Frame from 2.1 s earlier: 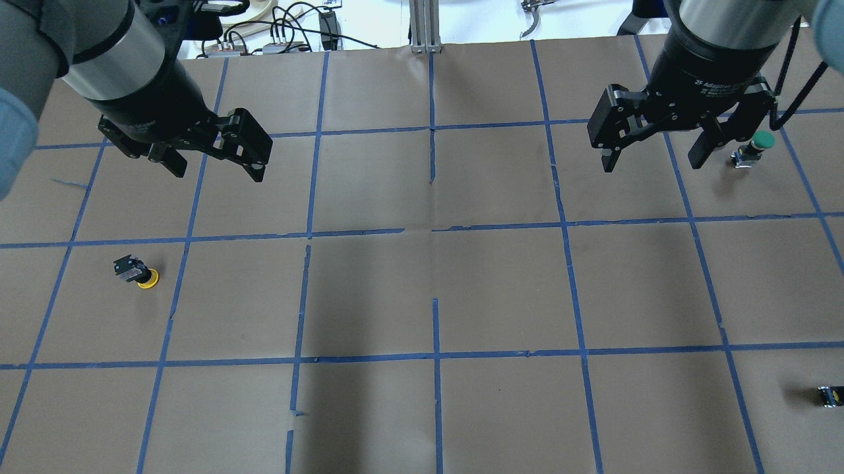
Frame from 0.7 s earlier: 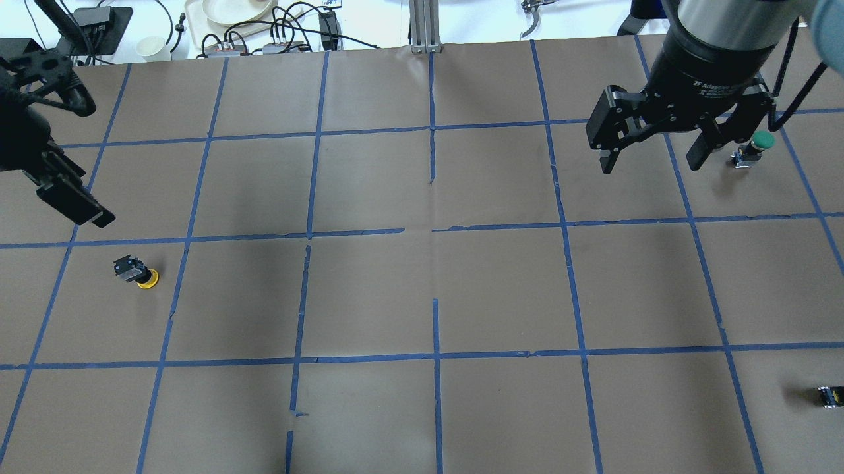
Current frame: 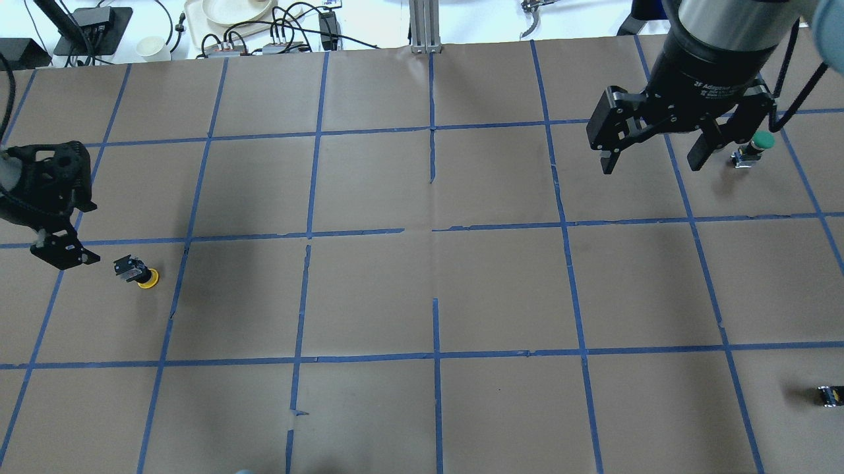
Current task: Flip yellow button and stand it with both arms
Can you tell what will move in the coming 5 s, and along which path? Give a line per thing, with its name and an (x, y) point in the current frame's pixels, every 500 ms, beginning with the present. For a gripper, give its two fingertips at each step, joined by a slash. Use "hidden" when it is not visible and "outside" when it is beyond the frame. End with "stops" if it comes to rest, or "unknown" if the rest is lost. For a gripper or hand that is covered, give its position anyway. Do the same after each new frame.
yellow push button: (136, 273) (136, 273) (136, 273) (136, 273) (158, 271) (232, 251) (306, 240) (388, 221) (447, 201) (538, 175) (573, 161)
robot's left gripper: (98, 215)/(100, 261) (129, 232)/(124, 275) (132, 243)/(124, 285) (135, 254)/(130, 280) (152, 258)/(149, 273) (225, 241)/(225, 255) (298, 230)/(299, 240) (376, 217)/(378, 224) (451, 192)/(452, 197) (521, 171)/(521, 177) (555, 160)/(555, 167)
robot's right gripper: (609, 168)/(688, 166) (609, 169)/(688, 167) (610, 167)/(690, 165) (613, 169)/(693, 167) (613, 171)/(693, 168) (612, 174)/(692, 171) (611, 174)/(691, 172) (586, 169)/(661, 176) (552, 138)/(618, 167) (559, 105)/(612, 153) (570, 111)/(621, 161)

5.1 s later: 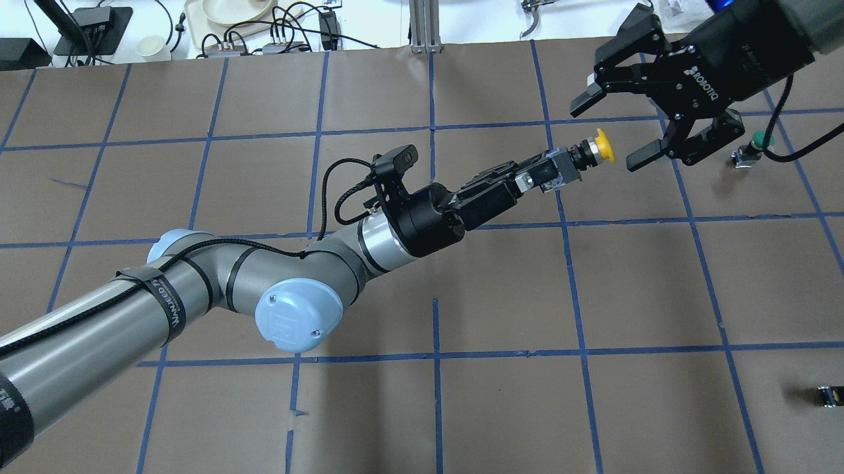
yellow push button: (578, 159) (575, 149) (575, 149) (575, 149) (575, 150) (579, 153) (620, 172) (664, 190) (724, 204) (802, 230) (809, 246)
robot's left gripper: (556, 158)/(555, 166) (552, 150)/(552, 157) (552, 149)/(552, 156) (553, 149)/(552, 156) (554, 143)/(553, 153) (557, 148)/(552, 163) (496, 160)/(501, 176) (404, 169)/(434, 188) (294, 187)/(343, 210) (206, 204)/(273, 213) (165, 193)/(242, 193)
robot's right gripper: (573, 111)/(624, 163) (578, 120)/(629, 176) (574, 119)/(618, 172) (578, 133)/(602, 162) (579, 135)/(600, 161) (581, 135)/(603, 161) (613, 146)/(636, 170) (672, 176)/(700, 190) (762, 211)/(792, 211) (806, 224)/(835, 218) (808, 245)/(834, 237)

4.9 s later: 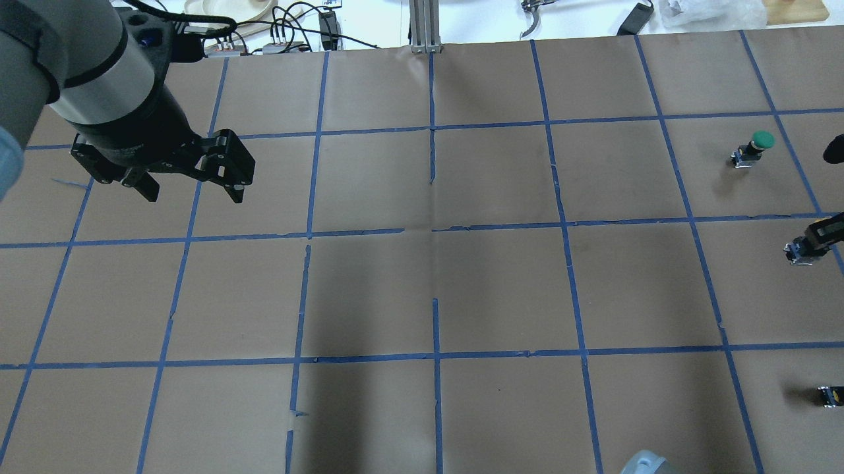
yellow push button: (808, 245) (808, 250) (801, 250) (793, 251) (790, 252) stops
robot's left gripper: (163, 195)/(240, 196) (193, 169)/(265, 165) (181, 136)/(255, 133) (187, 145)/(259, 142) (185, 145)/(258, 142) (185, 145)/(258, 142) (182, 140)/(256, 137) stops
robot's right gripper: (810, 244)/(836, 236) (811, 255)/(836, 247) (800, 253)/(824, 247) (791, 253)/(814, 247) (789, 254)/(813, 247) (783, 255)/(818, 246) (779, 256)/(834, 246) (780, 234)/(838, 232) (745, 198)/(810, 201) (682, 176)/(756, 175) (634, 195)/(710, 186)

